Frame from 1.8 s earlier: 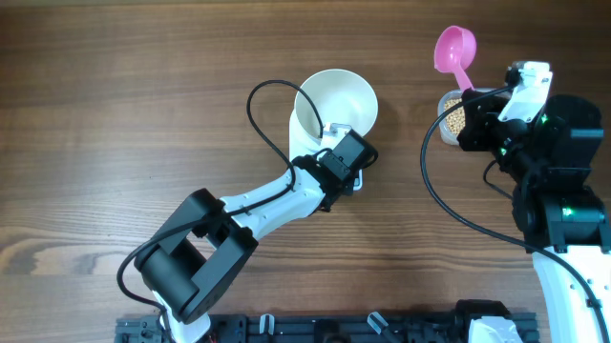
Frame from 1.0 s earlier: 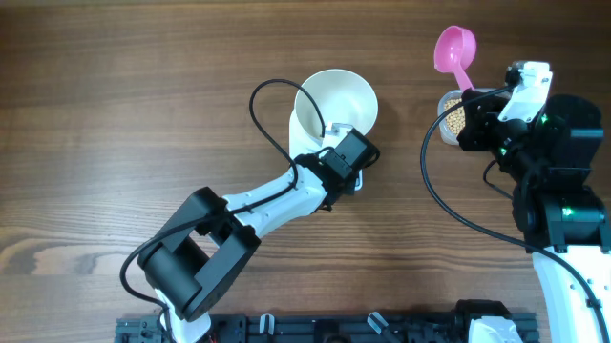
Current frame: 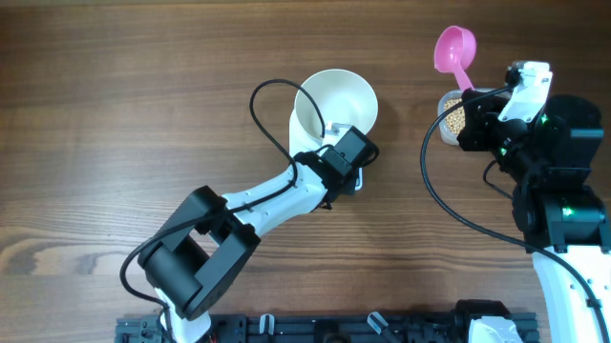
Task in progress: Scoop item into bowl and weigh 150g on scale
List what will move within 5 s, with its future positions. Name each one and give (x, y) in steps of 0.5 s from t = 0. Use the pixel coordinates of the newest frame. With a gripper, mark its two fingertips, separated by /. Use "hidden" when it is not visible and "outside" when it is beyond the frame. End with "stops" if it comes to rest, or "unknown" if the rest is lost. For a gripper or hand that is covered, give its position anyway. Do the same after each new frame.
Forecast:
white bowl: (336, 106) (336, 106) (336, 106) (336, 106) (336, 107) (334, 108) (327, 114) (323, 118) stops
robot's left gripper: (335, 172)/(335, 172) (332, 173)/(332, 173) (333, 153)/(333, 153) (339, 128)/(339, 128) (311, 102)/(311, 102) (316, 112)/(316, 112) (306, 123)/(306, 123) (328, 111)/(328, 111) (349, 110)/(349, 110) (360, 120)/(360, 120) (363, 120)/(363, 120)

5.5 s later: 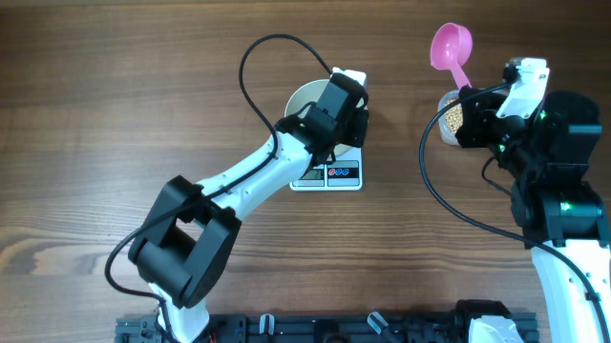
robot's left gripper: (357, 116)/(357, 116) (352, 136)/(352, 136) (345, 178)/(345, 178) (341, 179)/(341, 179) (336, 169)/(337, 169) stops

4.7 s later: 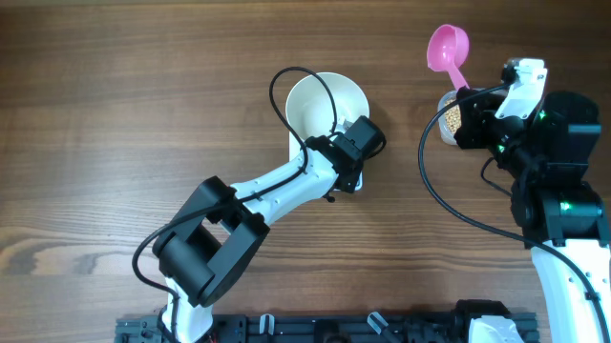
pink scoop: (451, 56) (451, 56) (451, 56) (451, 56) (451, 56) (451, 56) (451, 56) (450, 56) (452, 41) (457, 9) (466, 2)
robot's left gripper: (334, 171)/(334, 171) (331, 173)/(331, 173) (334, 165)/(334, 165) (333, 171)/(333, 171) (334, 171)/(334, 171) (335, 171)/(335, 171) (329, 170)/(329, 170) (335, 140)/(335, 140) (315, 120)/(315, 120) (245, 72)/(245, 72) (251, 73)/(251, 73)
robot's right gripper: (461, 92)/(462, 92) (461, 92)/(462, 92) (461, 92)/(462, 92) (461, 92)/(462, 92) (461, 92)/(462, 92) (461, 92)/(462, 92) (461, 92)/(462, 92) (461, 92)/(461, 92) (463, 76)/(464, 76) (458, 25)/(459, 25) (470, 7)/(471, 7)

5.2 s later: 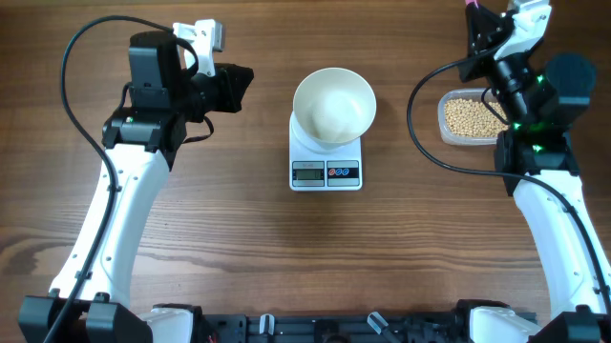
pink scoop: (471, 1) (485, 4) (502, 20) (498, 56) (490, 93) (498, 117) (495, 113) (484, 116) (473, 118) (479, 112) (485, 113)
robot's left gripper: (252, 73)/(252, 73) (233, 72)/(272, 74) stops
robot's right gripper: (471, 8)/(471, 8) (509, 20)/(509, 19) (498, 54)/(498, 54) (519, 84)/(519, 84) (486, 109)/(486, 109) (501, 110)/(502, 110) (494, 109)/(494, 109) (469, 113)/(470, 113) (459, 113)/(460, 113) (473, 112)/(474, 112) (489, 111)/(489, 111)

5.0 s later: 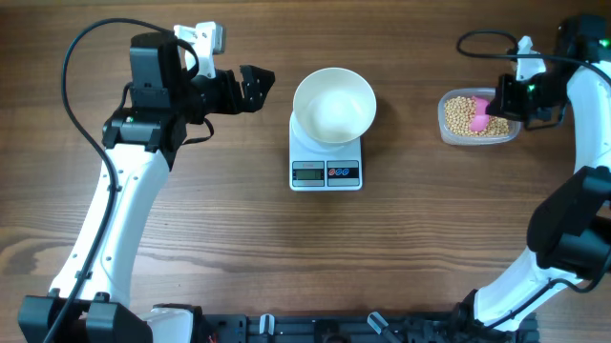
pink scoop: (485, 113) (488, 112) (491, 113) (494, 115) (496, 115) (503, 109) (512, 93) (506, 85) (471, 81) (409, 71) (364, 72)
robot's left gripper: (233, 75)/(273, 77) (233, 75)/(273, 77) (233, 75)/(273, 77) (233, 75)/(273, 77) (233, 75)/(273, 77) (233, 75)/(273, 77) (233, 72)/(273, 74) (289, 141)/(315, 171) (290, 136)/(325, 169) (274, 144)/(314, 172) (274, 145)/(314, 172)
robot's right gripper: (489, 111)/(489, 111) (500, 112)/(500, 112) (503, 116)/(503, 116) (510, 119)/(510, 119) (522, 119)/(523, 119) (539, 123)/(539, 123) (545, 107)/(545, 107) (540, 109)/(541, 109) (498, 96)/(498, 96) (447, 87)/(447, 87) (393, 77)/(393, 77)

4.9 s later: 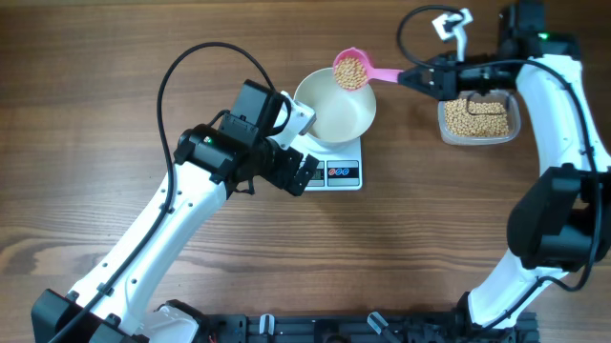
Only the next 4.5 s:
pink scoop: (364, 71) (364, 76) (365, 81) (356, 85) (349, 87) (345, 88) (371, 71) (405, 50) (470, 50) (500, 90)
robot's right gripper: (399, 78)/(399, 78) (371, 89)/(371, 89) (383, 85)/(383, 85) (372, 101)/(373, 101) (361, 97)/(361, 97) (360, 96)/(360, 95) (356, 98)/(356, 97) (426, 60)/(426, 59) (486, 64)/(486, 64) (515, 99)/(516, 100)

